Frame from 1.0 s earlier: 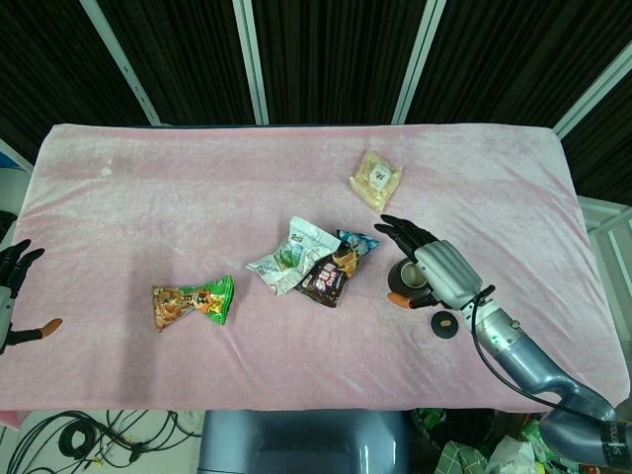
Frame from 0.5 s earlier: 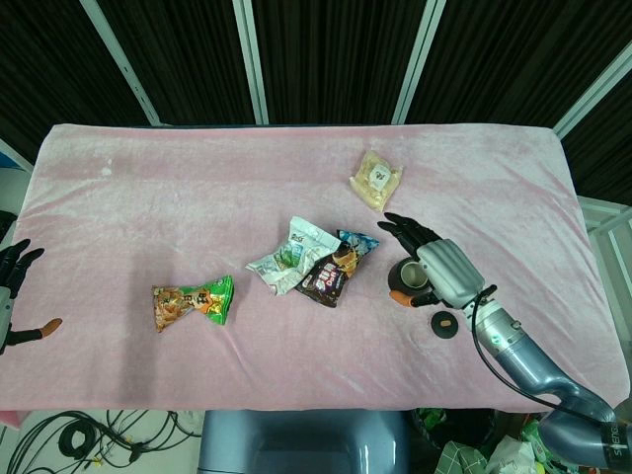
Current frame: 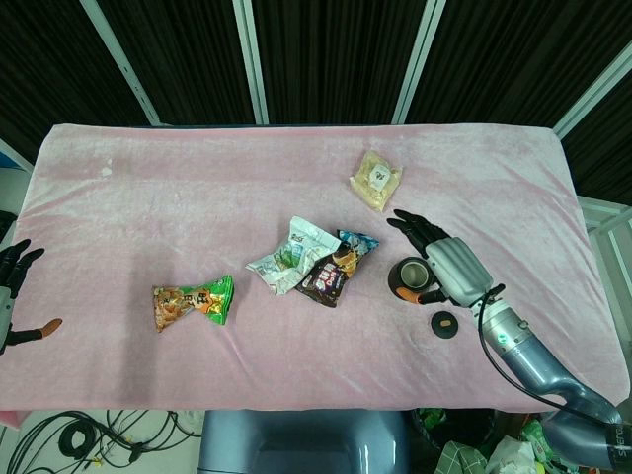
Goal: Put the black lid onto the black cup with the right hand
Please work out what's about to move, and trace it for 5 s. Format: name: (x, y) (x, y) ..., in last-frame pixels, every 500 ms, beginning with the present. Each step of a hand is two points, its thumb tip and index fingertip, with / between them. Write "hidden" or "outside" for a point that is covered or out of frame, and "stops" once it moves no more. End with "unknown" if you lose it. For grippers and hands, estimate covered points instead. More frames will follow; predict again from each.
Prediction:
right robot hand: (398, 289)/(387, 220) (430, 290)/(418, 224) (494, 333)/(488, 276) (468, 333)/(464, 294) (453, 330)/(450, 304) (451, 330)/(449, 312) (447, 331)/(446, 316) (446, 329)/(447, 318) (445, 328)/(447, 319) (444, 324)/(445, 316) (443, 316)/(444, 308)

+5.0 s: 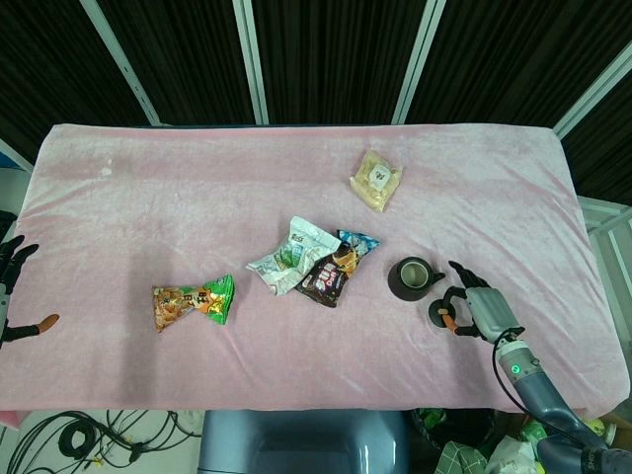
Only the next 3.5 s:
black lid: (442, 313) (445, 290) (428, 272) (416, 269) (417, 271) stops
right robot hand: (443, 316)/(444, 308) (447, 293)/(448, 284) (429, 274)/(430, 266) (417, 270)/(418, 262) (418, 272)/(419, 264) (418, 274)/(418, 266) (418, 277)/(419, 268) (433, 273)/(434, 234)

